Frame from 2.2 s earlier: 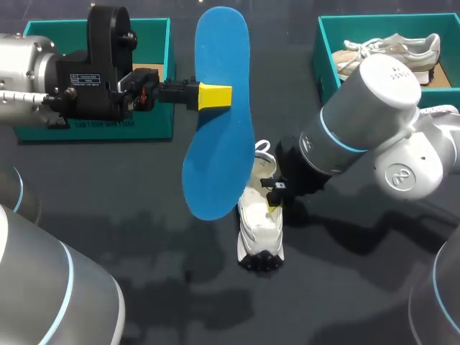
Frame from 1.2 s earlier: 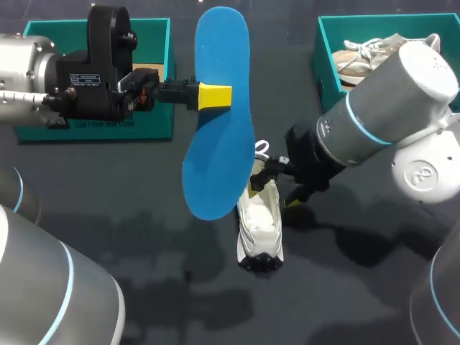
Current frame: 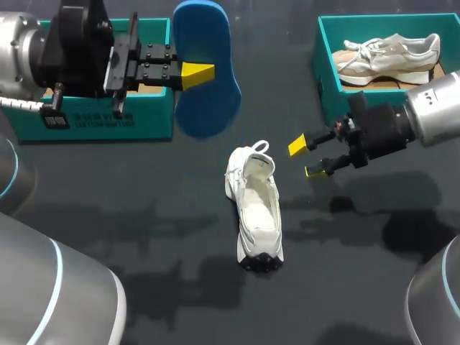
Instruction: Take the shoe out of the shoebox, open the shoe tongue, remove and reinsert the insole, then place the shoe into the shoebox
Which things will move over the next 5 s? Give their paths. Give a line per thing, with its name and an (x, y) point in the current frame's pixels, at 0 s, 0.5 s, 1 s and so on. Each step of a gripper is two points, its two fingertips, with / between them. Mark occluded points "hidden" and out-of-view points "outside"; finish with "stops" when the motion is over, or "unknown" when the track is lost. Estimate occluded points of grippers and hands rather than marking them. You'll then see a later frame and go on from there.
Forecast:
blue and black insole: (206, 70) (209, 74) (212, 82) (219, 98) (225, 114) (229, 126) (239, 124) (249, 123) (259, 123) (265, 125) (266, 128)
robot's left gripper: (214, 67)/(214, 70) (216, 70)/(216, 73) (219, 88)/(219, 92) (222, 105)/(221, 108) (240, 126)/(240, 129) (239, 138)/(239, 140) (253, 138)/(252, 140) (261, 138)/(260, 140) (273, 137)/(272, 139) (279, 139)/(278, 141) (280, 141)/(279, 142)
robot's right gripper: (289, 153)/(304, 171) (292, 135)/(303, 159) (293, 120)/(302, 147) (297, 107)/(303, 138) (298, 94)/(301, 128) (292, 95)/(295, 127) (277, 97)/(280, 128) (269, 102)/(273, 130) (261, 108)/(264, 135) (261, 116)/(262, 130) (262, 121)/(263, 124)

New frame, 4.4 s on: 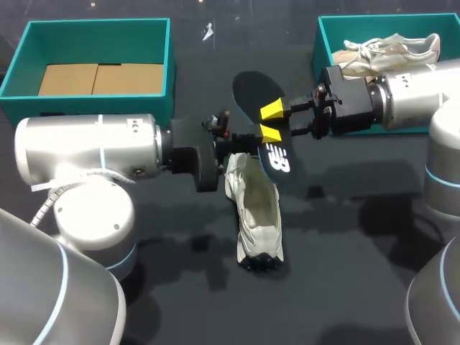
blue and black insole: (264, 124) (266, 127) (268, 130) (269, 134) (269, 139) stops
robot's left gripper: (279, 139)/(278, 140) (280, 140)/(279, 142) (279, 137)/(277, 143) (247, 111)/(236, 140) (222, 102)/(207, 130) (220, 73)/(196, 102) (240, 47)/(205, 72) (261, 38)/(219, 59) (281, 36)/(233, 50) (291, 46)/(240, 51) (296, 51)/(246, 52)
robot's right gripper: (260, 116)/(262, 131) (262, 119)/(263, 126) (262, 123)/(262, 124) (266, 134)/(267, 136) stops

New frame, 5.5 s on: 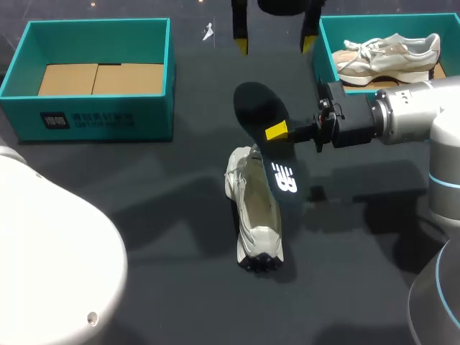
blue and black insole: (270, 140) (270, 140) (270, 140) (270, 140) (270, 140) (270, 140) (268, 139) (267, 138) (264, 139) (259, 142) (256, 144)
robot's left gripper: (298, 49)/(247, 52) (287, 46)/(237, 55) (265, 53)/(217, 70) (250, 59)/(207, 83) (225, 70)/(189, 98) (216, 70)/(192, 104) (215, 86)/(202, 120) (213, 94)/(207, 127) (229, 105)/(227, 138) (245, 117)/(245, 135) (254, 122)/(253, 133)
robot's right gripper: (265, 136)/(265, 138) (265, 136)/(265, 138) (265, 136)/(265, 138) (265, 136)/(265, 138) (265, 136)/(265, 138) (265, 136)/(265, 138) (265, 136)/(265, 138) (265, 136)/(265, 138) (259, 134)/(259, 136) (254, 137)/(254, 139) (252, 139)/(252, 141)

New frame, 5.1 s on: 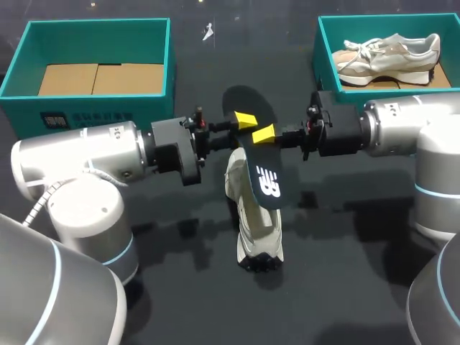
blue and black insole: (256, 144) (256, 146) (256, 147) (256, 147) (247, 154) (238, 165) (231, 176) (237, 197) (235, 200) (244, 208) (252, 221)
robot's left gripper: (255, 123)/(255, 132) (258, 124)/(258, 131) (261, 125)/(261, 130) (261, 127)/(261, 129) (250, 130)/(249, 132) (241, 147)/(241, 149) (232, 150)/(232, 152) (246, 170)/(245, 172) (243, 175)/(243, 178) (249, 184)/(248, 187) (255, 202)/(254, 205)
robot's right gripper: (252, 139)/(252, 141) (252, 140)/(252, 142) (253, 141)/(253, 143) (256, 140)/(255, 147) (290, 135)/(289, 155) (300, 151)/(306, 162) (301, 151)/(315, 160) (327, 197)/(335, 185) (329, 202)/(333, 182) (326, 215)/(328, 188) (322, 222)/(320, 189)

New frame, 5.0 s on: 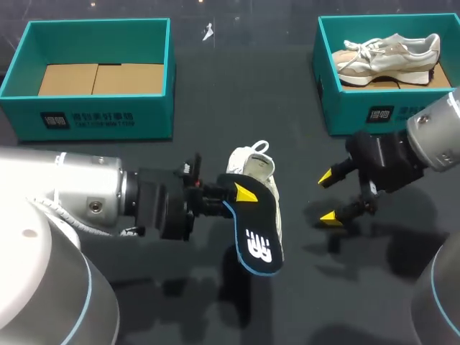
blue and black insole: (252, 221) (253, 223) (254, 227) (255, 230) (256, 231) (256, 229) (254, 226) (254, 225) (257, 228) (264, 230) (271, 226)
robot's left gripper: (255, 202)/(254, 205) (256, 206)/(255, 209) (254, 213)/(253, 216) (252, 214)/(251, 217) (252, 216)/(252, 219) (253, 216)/(252, 219) (255, 216)/(255, 219) (256, 215)/(256, 218) (260, 217)/(260, 220) (271, 221)/(270, 224) (280, 217)/(280, 220)
robot's right gripper: (322, 222)/(320, 189) (311, 227)/(310, 193) (299, 233)/(300, 200) (289, 236)/(292, 203) (286, 243)/(288, 208) stops

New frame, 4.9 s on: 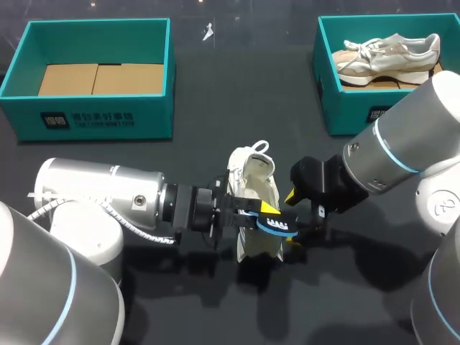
blue and black insole: (270, 226) (274, 226) (273, 225) (273, 224) (273, 221) (273, 219) (271, 217) stops
robot's left gripper: (278, 216)/(278, 219) (282, 219)/(282, 221) (281, 218)/(281, 221) (277, 215)/(277, 218) (275, 215)/(275, 217) (274, 213)/(274, 215) (270, 212)/(271, 214) (268, 209)/(268, 211) (270, 203)/(271, 214) (272, 199)/(273, 212) (275, 208)/(275, 211)

